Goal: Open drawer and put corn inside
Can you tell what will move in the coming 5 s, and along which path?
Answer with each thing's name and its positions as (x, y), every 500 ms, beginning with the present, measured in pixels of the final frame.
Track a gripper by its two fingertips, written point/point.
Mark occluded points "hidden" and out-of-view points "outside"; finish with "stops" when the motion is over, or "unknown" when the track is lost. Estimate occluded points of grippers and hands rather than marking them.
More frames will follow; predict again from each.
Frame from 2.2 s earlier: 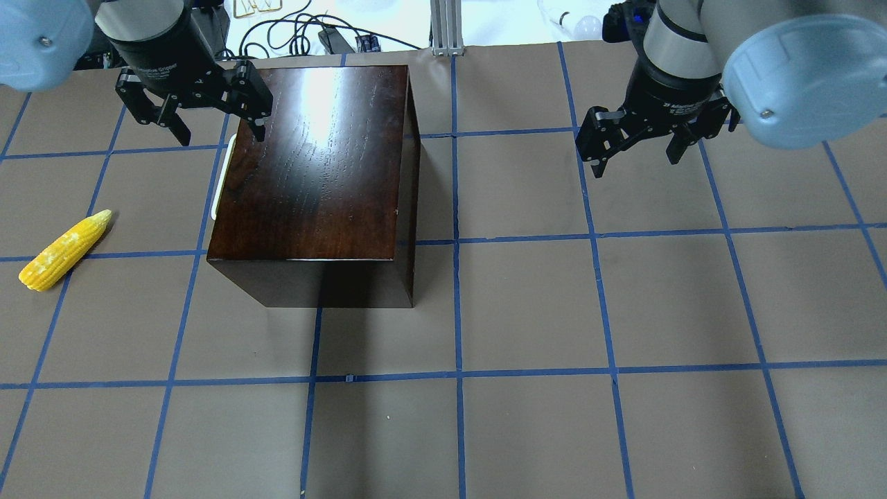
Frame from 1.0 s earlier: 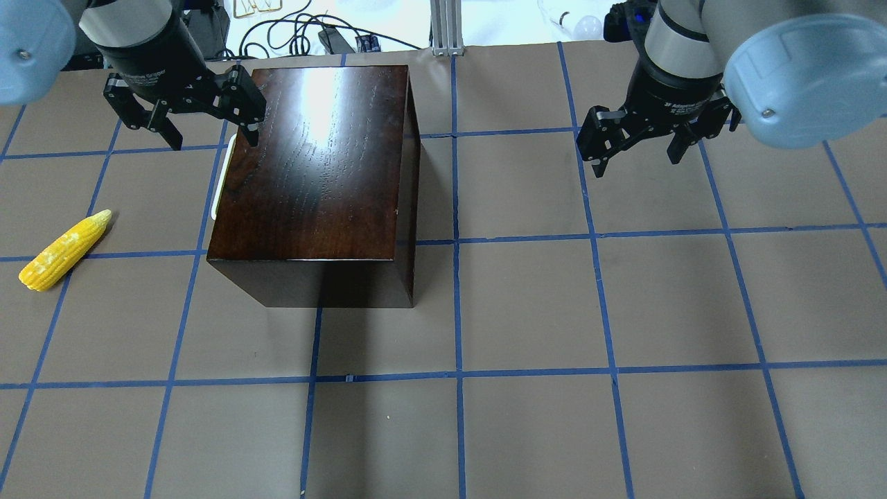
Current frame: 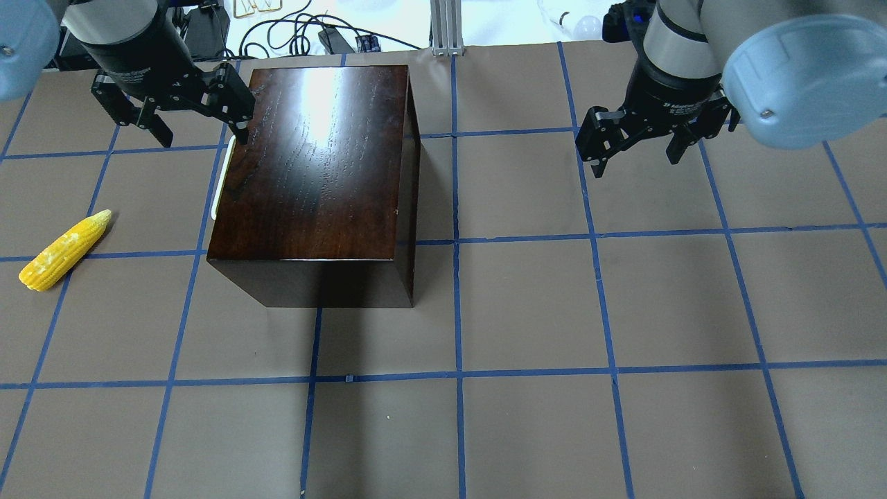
robot's left gripper: (173, 142)/(243, 139) (125, 135)/(193, 127) (80, 134)/(141, 130) (107, 133)/(158, 135) (116, 150)/(160, 145) (119, 151)/(162, 147) (134, 151)/(175, 146) (159, 161)/(197, 158) (177, 170)/(212, 168) (186, 173)/(220, 169) (195, 176)/(228, 171)

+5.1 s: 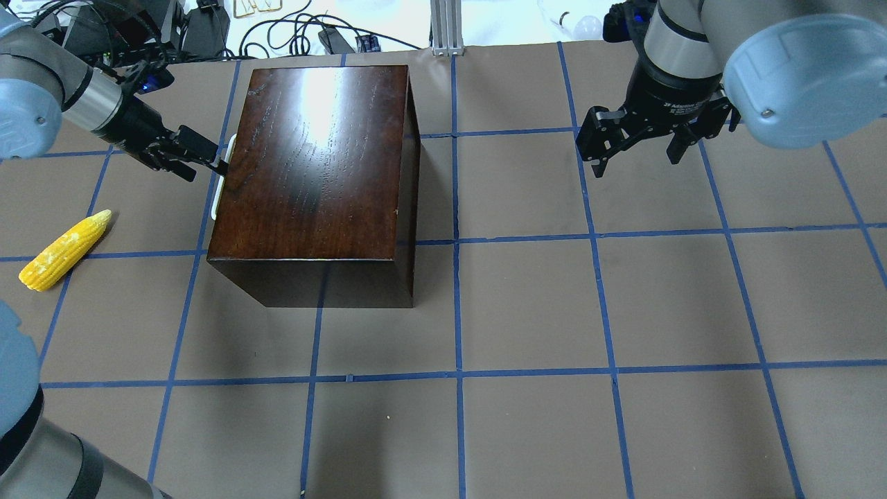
wooden drawer with white handle: (310, 182) (308, 182) (306, 182) (302, 182) (296, 182) (292, 183) (284, 183) (273, 183) (262, 184) (252, 185) (243, 185)
robot's left gripper: (196, 177)/(229, 172) (202, 178)/(234, 173) (203, 177)/(234, 172) (195, 171)/(227, 167) (189, 170)/(222, 166) (183, 171)/(217, 167) (173, 172)/(208, 169) (161, 175)/(196, 171) (147, 170)/(182, 169) (134, 172)/(169, 172) (122, 173)/(157, 174)

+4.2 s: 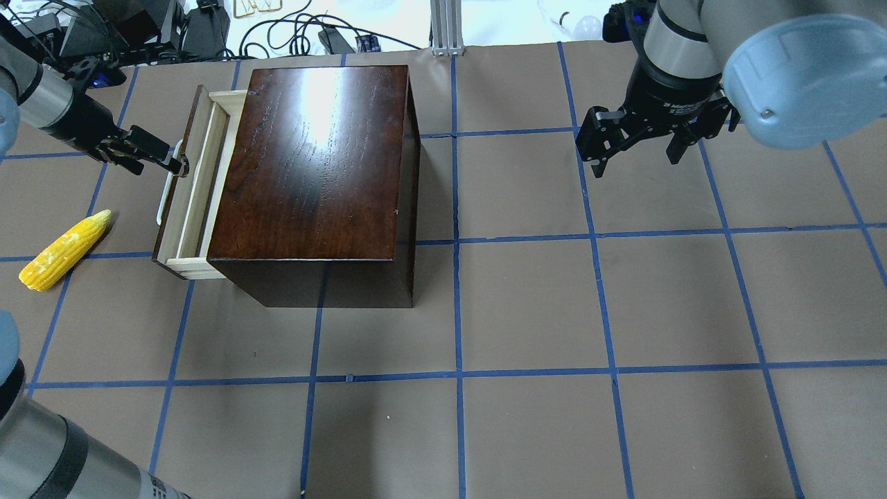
wooden drawer with white handle: (258, 184) (249, 185) (241, 185) (232, 186) stops
robot's left gripper: (143, 171)/(178, 170) (130, 173)/(165, 174) (119, 173)/(154, 175) (110, 170)/(146, 174) (90, 161)/(127, 164) (25, 166)/(66, 171) (6, 187)/(39, 201) (24, 212)/(48, 230) (43, 232)/(63, 251) (54, 238)/(73, 257) (58, 242)/(77, 261)

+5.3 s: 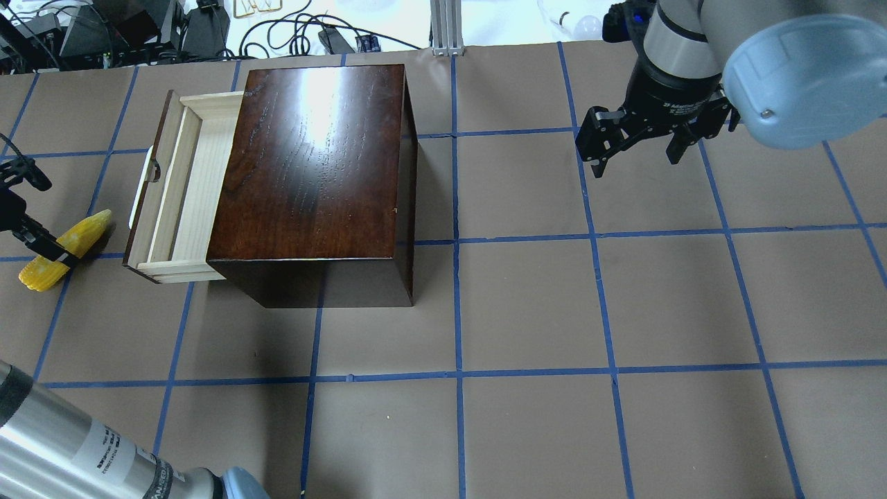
yellow corn cob: (65, 251) (53, 244) (33, 230) (13, 187) (34, 152) (83, 136) (138, 135) (171, 152) (186, 162) (195, 168) (200, 173)
robot's left gripper: (57, 246)/(74, 263) (57, 253)/(63, 259) (31, 231)/(37, 237) (5, 191)/(14, 196) (25, 155)/(37, 160) (81, 135)/(95, 138) (141, 138)/(156, 139) (171, 156)/(186, 156) (186, 166)/(200, 165) (194, 171)/(208, 170) (180, 168)/(221, 166)

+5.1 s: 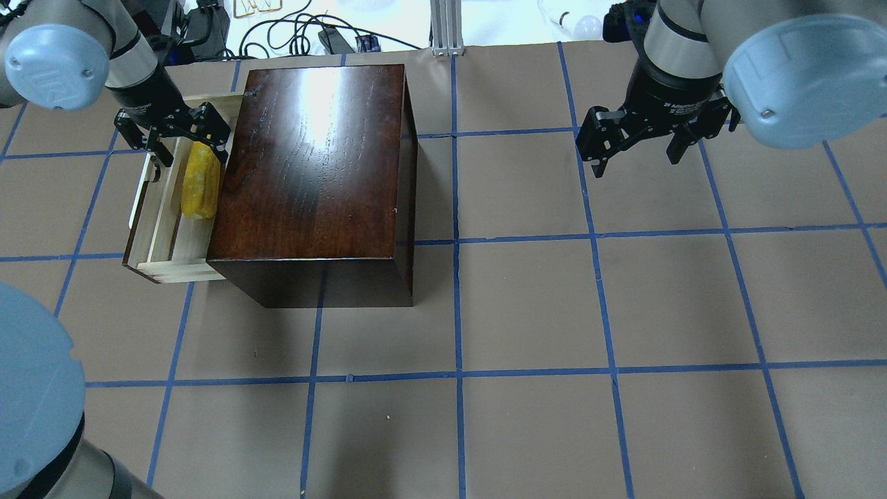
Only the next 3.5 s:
robot's left gripper: (174, 163)/(223, 160) (158, 135)/(212, 132) (157, 110)/(217, 105) (198, 110)/(263, 107) (220, 137)/(286, 137) (218, 155)/(285, 155) stops

